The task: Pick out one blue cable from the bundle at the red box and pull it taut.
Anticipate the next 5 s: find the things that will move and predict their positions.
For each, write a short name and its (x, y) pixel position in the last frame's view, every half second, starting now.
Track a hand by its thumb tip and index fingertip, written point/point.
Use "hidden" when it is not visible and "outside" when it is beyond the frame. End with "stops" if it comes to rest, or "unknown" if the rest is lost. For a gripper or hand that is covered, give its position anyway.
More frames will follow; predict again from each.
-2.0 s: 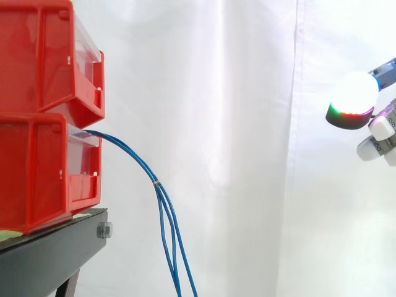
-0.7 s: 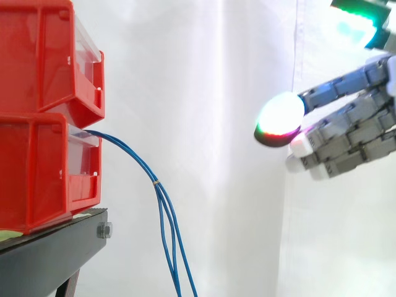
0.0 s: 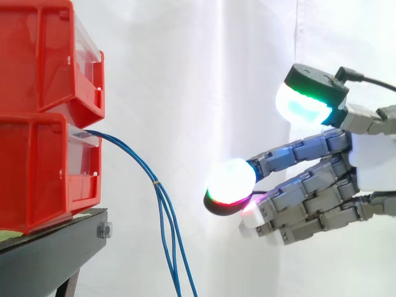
blue cable with yellow marker: (163, 192) (163, 192) (163, 192) (163, 192) (163, 192) (163, 192) (165, 191) (171, 190) (178, 188) (185, 186) (190, 184)
blue cable: (158, 194) (158, 194) (158, 194) (158, 194) (158, 194) (158, 194) (160, 193) (168, 191) (175, 190) (182, 188) (187, 185)
blue cable: (160, 193) (160, 193) (160, 193) (160, 193) (160, 193) (160, 193) (162, 193) (170, 191) (177, 189) (184, 187) (189, 185)
five-fingered robot hand: (287, 108)/(222, 184) (248, 186)/(186, 254) (221, 210)/(157, 268) (207, 188)/(139, 237) (197, 179)/(130, 225) (191, 184)/(128, 227) (188, 182)/(127, 224) (188, 172)/(140, 210) (187, 163)/(153, 196) (185, 161)/(164, 185) (183, 159)/(171, 179)

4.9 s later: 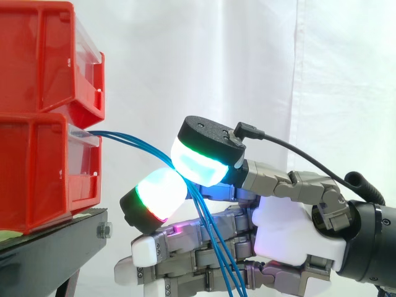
blue cable with yellow marker: (190, 185) (191, 183) (190, 183) (190, 184) (198, 174) (210, 160) (212, 157) (209, 159) (204, 166) stops
blue cable: (187, 186) (188, 184) (187, 184) (187, 185) (194, 176) (204, 162) (207, 159) (205, 160) (200, 168) stops
blue cable: (189, 185) (189, 183) (189, 183) (189, 185) (197, 175) (208, 161) (211, 158) (208, 160) (202, 167) stops
five-fingered robot hand: (181, 166)/(171, 179) (187, 142)/(171, 176) (180, 161)/(171, 175) (180, 164)/(171, 177) (181, 147)/(173, 161) (187, 129)/(180, 144) (195, 124)/(184, 142) (191, 129)/(184, 142) (187, 124)/(179, 149) (186, 129)/(179, 150) (185, 134)/(179, 150)

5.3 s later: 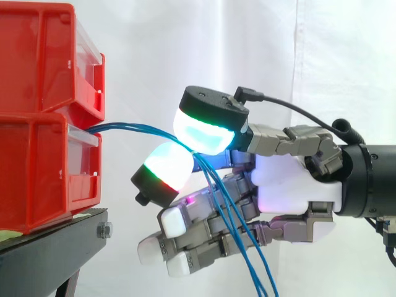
blue cable with yellow marker: (204, 168) (207, 166) (205, 167) (207, 167) (204, 166) (206, 162) (207, 159) (207, 160) (208, 161) (210, 162) (210, 164)
blue cable: (202, 169) (204, 167) (203, 168) (204, 168) (201, 166) (204, 162) (205, 159) (204, 160) (206, 162) stops
blue cable: (204, 168) (205, 166) (204, 167) (206, 166) (204, 163) (206, 159) (206, 157) (206, 158) (207, 160) stops
five-fingered robot hand: (184, 137)/(179, 150) (189, 135)/(182, 148) (192, 140)/(184, 152) (194, 143)/(187, 153) (201, 153)/(188, 153) (201, 147)/(187, 145) (202, 144)/(186, 141) (204, 146)/(187, 143) (198, 136)/(187, 145) (192, 125)/(188, 147) (194, 137)/(190, 150)

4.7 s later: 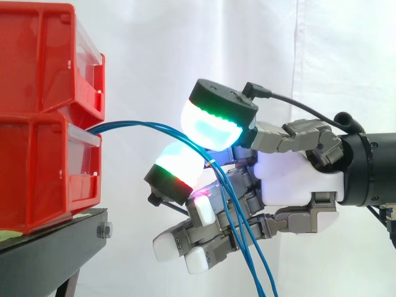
blue cable: (209, 164) (206, 165) (198, 169) (183, 180) (169, 187) (159, 192) (154, 194) stops
five-fingered robot hand: (192, 131)/(189, 148) (195, 140)/(190, 150) (197, 144)/(192, 152) (196, 139)/(193, 153) (193, 135)/(194, 152) (190, 131)/(193, 150) (188, 130)/(193, 149) (194, 137)/(194, 153) (200, 145)/(196, 157) (200, 143)/(196, 156) (199, 141)/(196, 154)

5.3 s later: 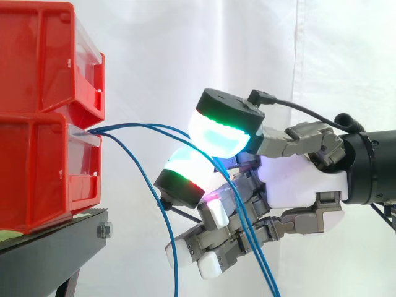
blue cable with yellow marker: (213, 164) (216, 162) (217, 161) (217, 159) (217, 158) (221, 160) (225, 161) (236, 149) (235, 147) (235, 148) (244, 148)
blue cable: (215, 161) (218, 158) (202, 167) (181, 179) (161, 191) (161, 191) (161, 191) (164, 191) stops
five-fingered robot hand: (199, 139)/(196, 153) (197, 134)/(197, 150) (194, 129)/(196, 149) (191, 125)/(195, 148) (189, 121)/(194, 147) (189, 126)/(194, 147) (190, 130)/(194, 146) (212, 127)/(211, 141) (223, 124)/(219, 144) (215, 117)/(217, 144) (214, 123)/(218, 141)

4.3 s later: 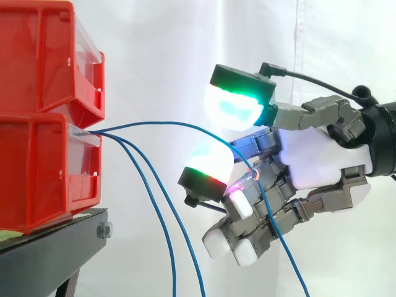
blue cable with yellow marker: (232, 148) (240, 148) (249, 148) (254, 145) (258, 140) (257, 142) (255, 129) (251, 108) (249, 118) (273, 129) (286, 126)
blue cable: (151, 195) (151, 195) (150, 195) (150, 195) (151, 195) (151, 195) (145, 194) (137, 193) (143, 186) (154, 183) (157, 183)
blue cable: (165, 192) (165, 192) (165, 192) (165, 192) (165, 192) (167, 192) (173, 187) (181, 179) (192, 174) (192, 178) (190, 179)
five-fingered robot hand: (215, 114)/(217, 145) (215, 121)/(217, 142) (214, 127)/(218, 139) (215, 125)/(219, 136) (215, 118)/(218, 129) (216, 120)/(220, 130) (230, 112)/(234, 122) (254, 98)/(256, 109) (282, 114)/(284, 123) (272, 121)/(275, 130) (262, 114)/(264, 124)

